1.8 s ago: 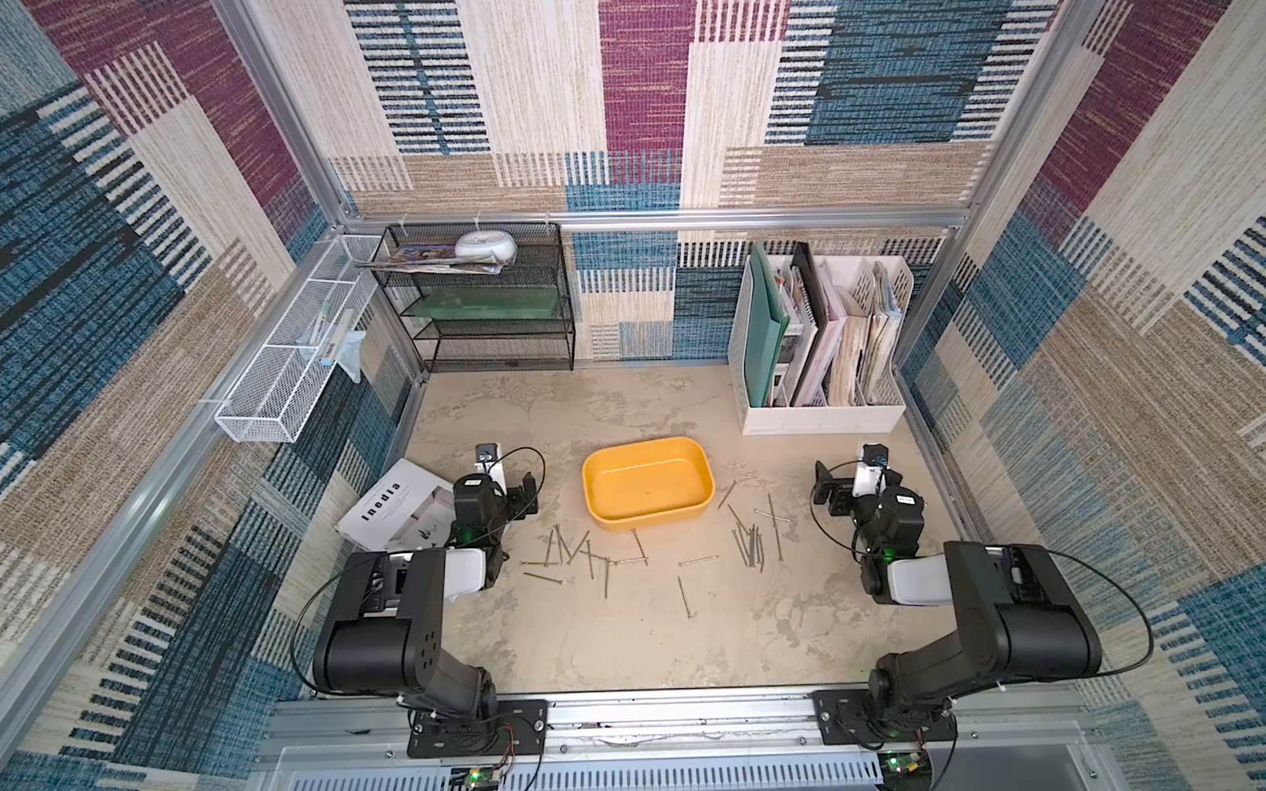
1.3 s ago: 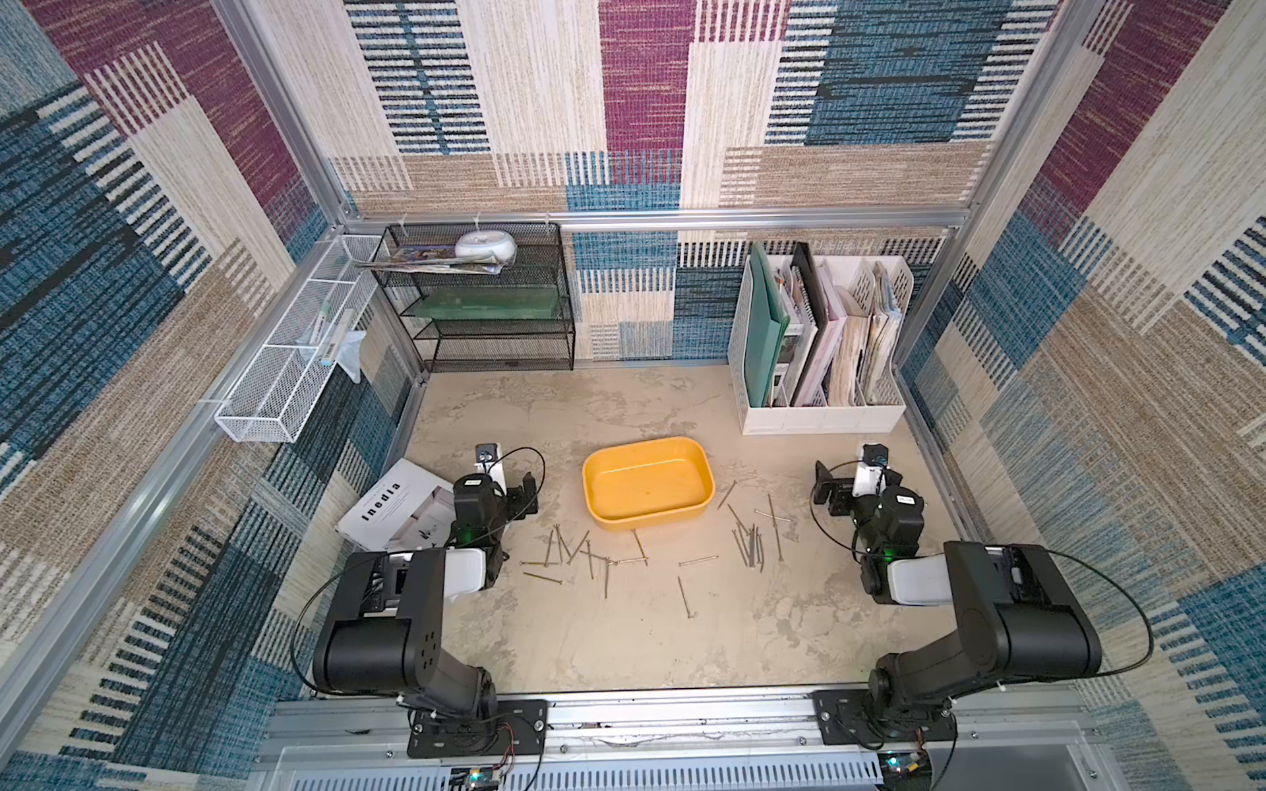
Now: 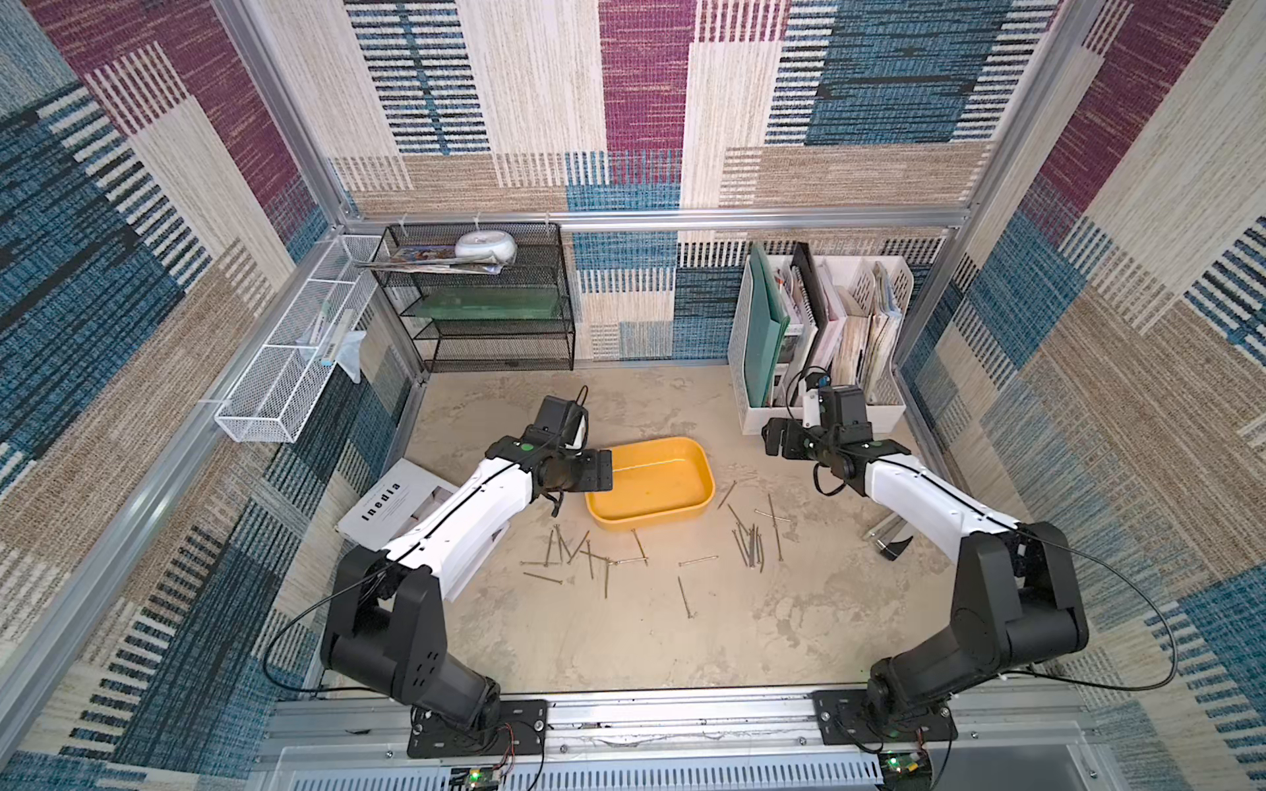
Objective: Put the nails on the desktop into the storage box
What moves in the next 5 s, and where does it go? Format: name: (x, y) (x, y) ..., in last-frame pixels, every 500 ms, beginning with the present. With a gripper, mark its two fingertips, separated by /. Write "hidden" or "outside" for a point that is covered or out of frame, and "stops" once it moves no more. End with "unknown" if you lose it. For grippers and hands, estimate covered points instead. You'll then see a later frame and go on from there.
yellow plastic storage box: (649, 481) (651, 481) (646, 480) (621, 480) (606, 486) stops
metal nail: (772, 510) (772, 510) (772, 510) (772, 510) (772, 510) (772, 510) (772, 510) (771, 511) (771, 500) (743, 481) (657, 487)
robot's left gripper: (565, 476)/(610, 473) (582, 503)/(613, 499) (591, 484)/(594, 484) (554, 470)/(558, 470) (545, 476)/(549, 476) stops
robot's right gripper: (764, 430)/(809, 432) (762, 451)/(805, 455) (762, 466)/(807, 468) (765, 473)/(794, 472) (759, 498)/(774, 497) (761, 495)/(773, 494) (762, 505)/(774, 505) (764, 510)/(769, 510) (767, 502)/(769, 502) (744, 449)/(746, 449) (618, 458)/(620, 459)

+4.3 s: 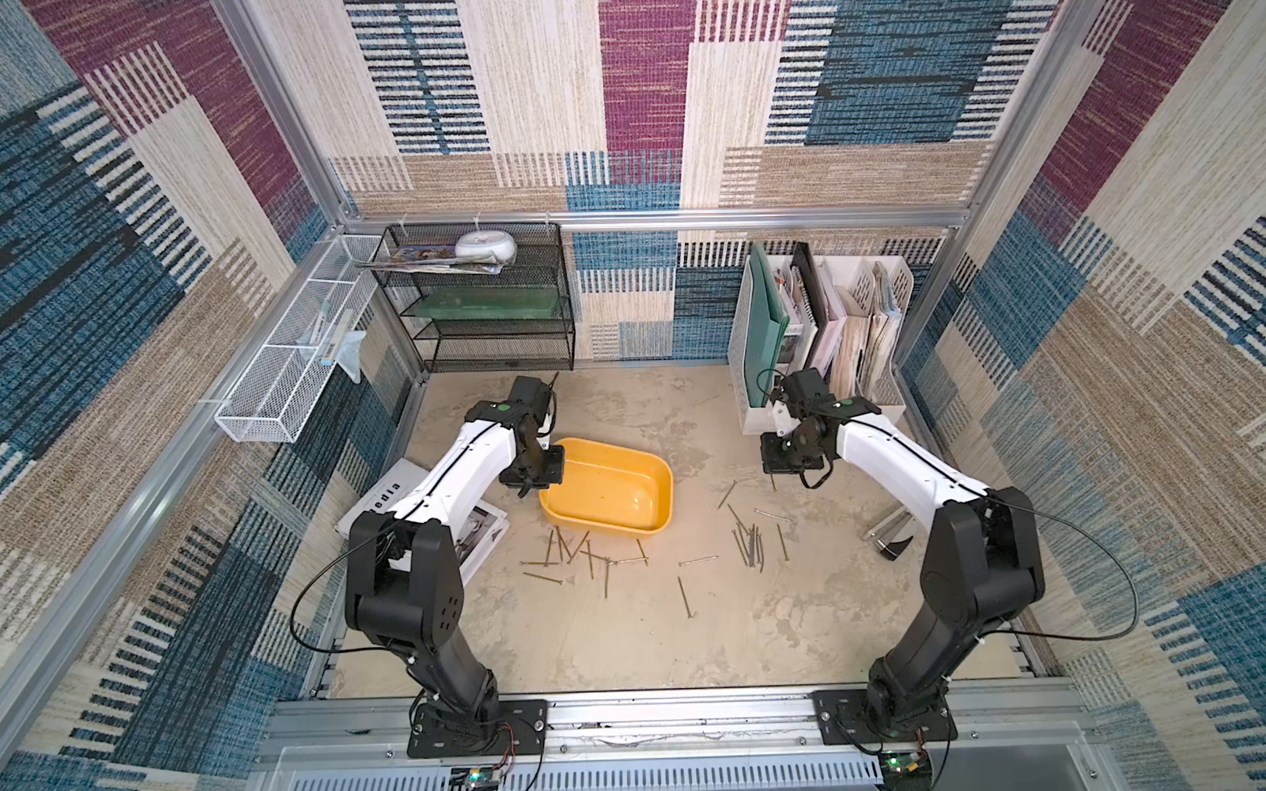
metal nail: (772, 479) (686, 485) (606, 491) (612, 496) (649, 499) stops
metal nail: (783, 542) (783, 542) (783, 542) (783, 542) (783, 542) (783, 542) (780, 542) (735, 520) (669, 488) (615, 495) (615, 499)
robot's right gripper: (767, 465)/(769, 465) (644, 449)/(645, 449) (602, 477)/(603, 478) (602, 480)/(615, 486) (651, 451)/(671, 455) (764, 530)/(789, 532) (779, 547)/(792, 547) (781, 543)/(783, 543) (663, 475)/(665, 475) (604, 488)/(605, 489) (601, 483)/(614, 487)

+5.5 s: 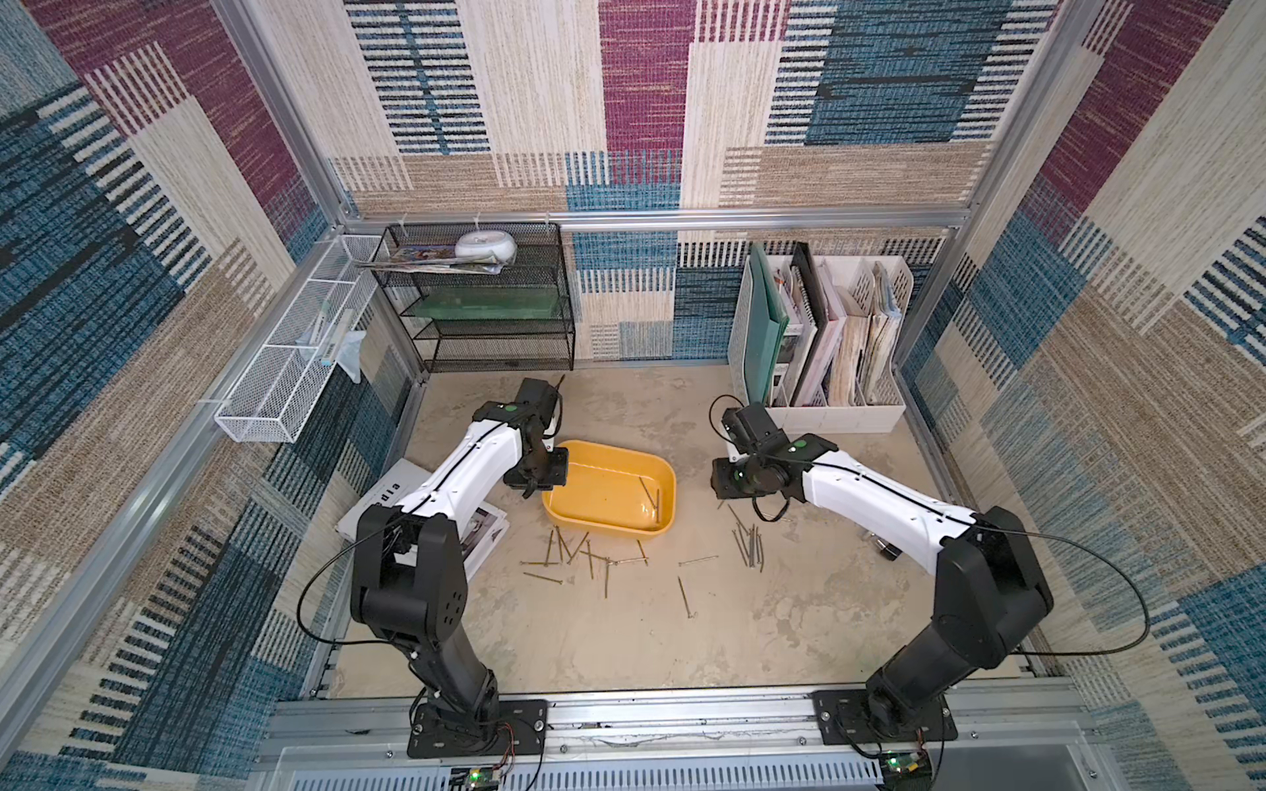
robot's right gripper: (710, 483)/(728, 481) (765, 507)/(781, 496) (758, 519)/(774, 508) (752, 494)/(753, 494) (748, 503)/(766, 495) (764, 530)/(783, 521) (774, 523)/(776, 523) (698, 469)/(699, 469) (610, 487)/(611, 487) (623, 466)/(627, 467) (711, 476)/(729, 478)

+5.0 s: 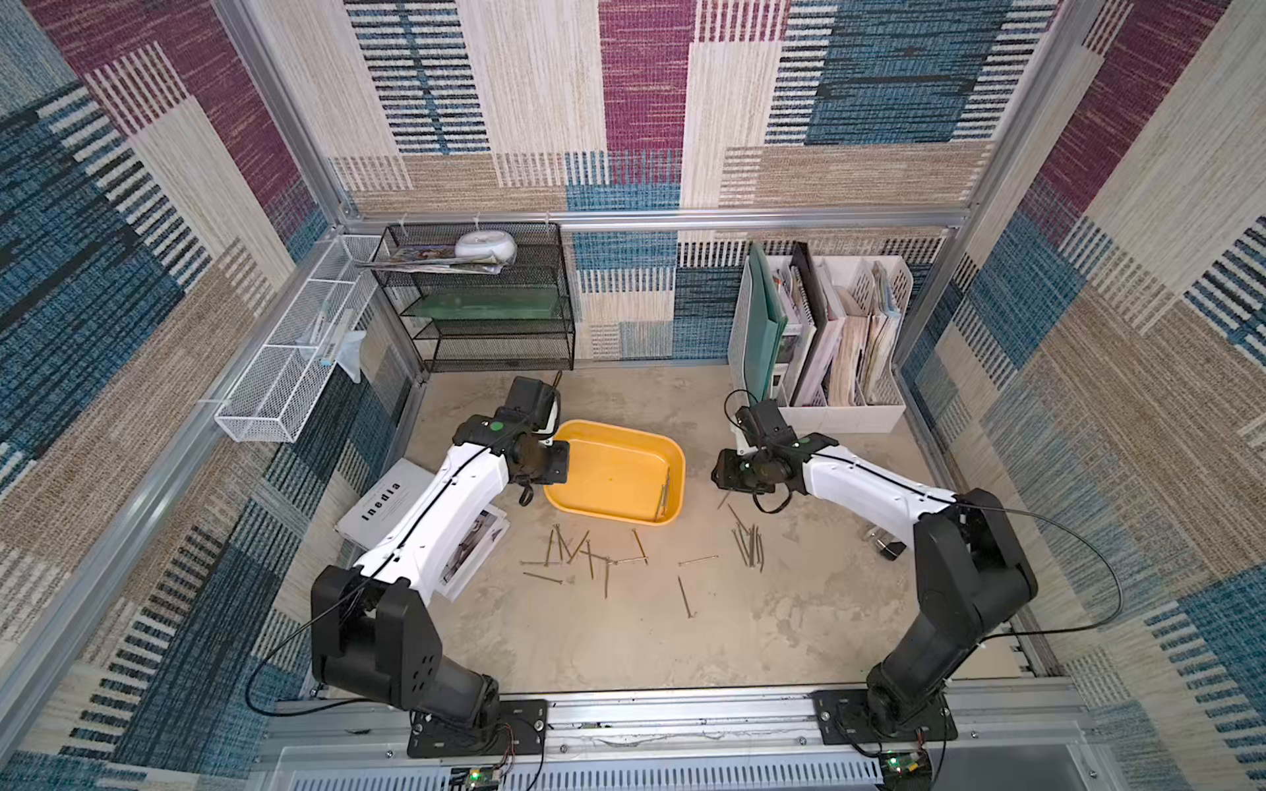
metal nail: (726, 494) (726, 495) (724, 496) (724, 489) (727, 491) (674, 480) (613, 502) (633, 506) (648, 506) stops
robot's right gripper: (711, 476)/(729, 478) (717, 490)/(737, 493) (718, 490)/(732, 491) (721, 481)/(724, 481) (724, 472)/(726, 472) (659, 463)/(660, 463) (606, 488)/(607, 489) (615, 470)/(626, 473) (716, 504)/(733, 507) (751, 548)/(766, 549) (764, 554)/(769, 554)

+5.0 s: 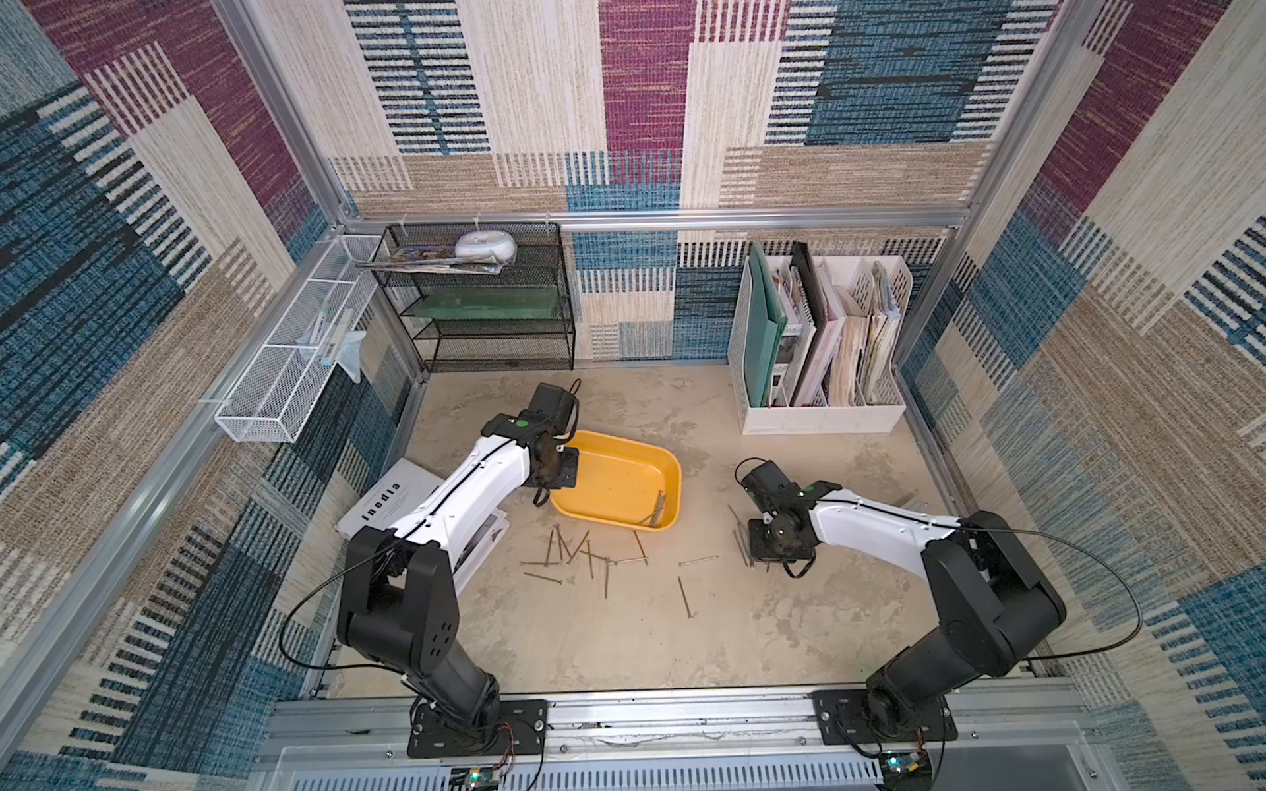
metal nail: (766, 554) (764, 548) (766, 548) (767, 549) (769, 550) (769, 538) (768, 525) (724, 509) (647, 501) (633, 510) (642, 513)
robot's right gripper: (763, 554)/(770, 554) (762, 546)/(764, 546) (759, 539)/(762, 539) (757, 542)/(764, 542) (767, 543)/(777, 543) (761, 538)/(772, 538) (766, 540)/(768, 540) (729, 483)/(731, 483) (627, 477)/(628, 477) (649, 472)/(662, 474) (753, 544)/(767, 544)

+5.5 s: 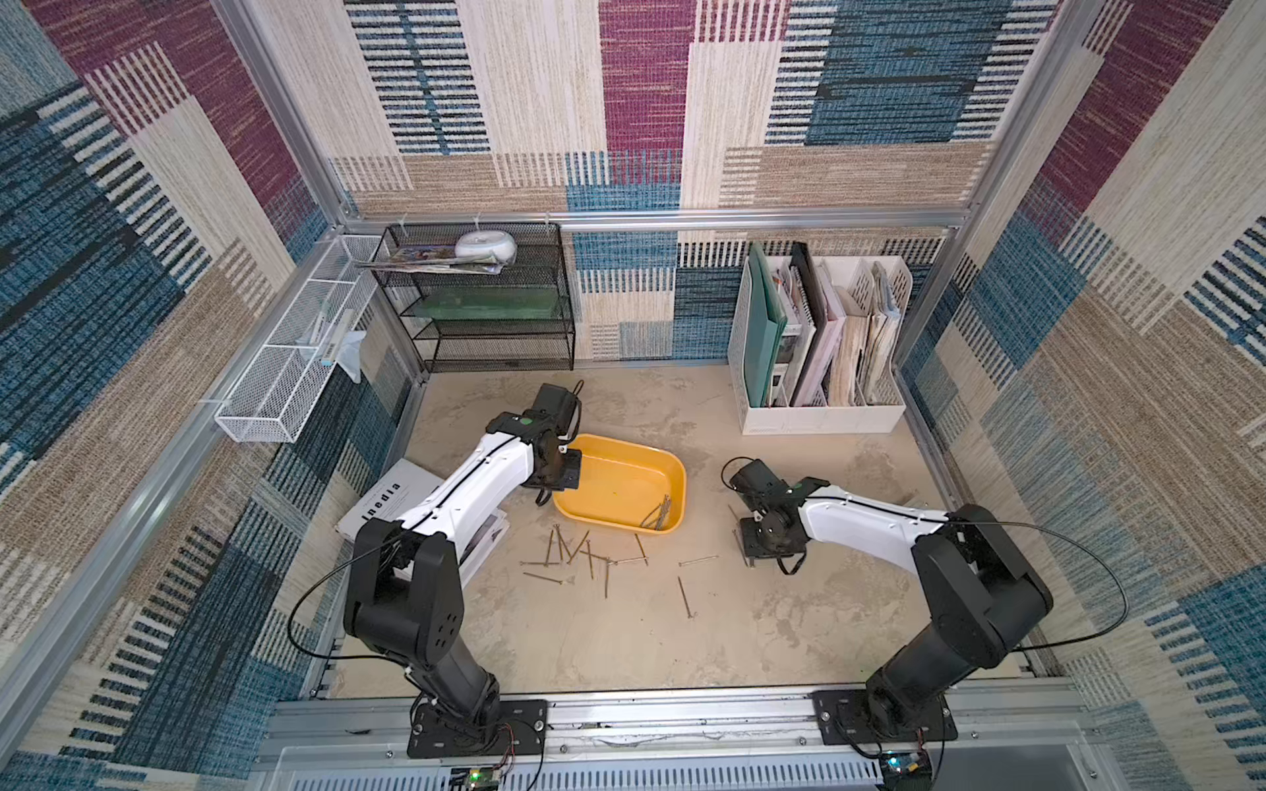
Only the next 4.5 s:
metal nail: (758, 540) (750, 540) (762, 510) (683, 506) (625, 505) (657, 516) stops
metal nail: (736, 518) (736, 518) (736, 518) (736, 518) (736, 518) (736, 518) (736, 518) (736, 509) (736, 494) (736, 479)
robot's right gripper: (756, 547)/(768, 546) (758, 546)/(759, 546) (762, 505)/(764, 505) (643, 474)/(644, 474) (616, 498)/(619, 499) (677, 482)/(690, 481) (725, 516)/(737, 512) (729, 513)/(738, 510) (730, 514)/(732, 513) (729, 463)/(730, 463)

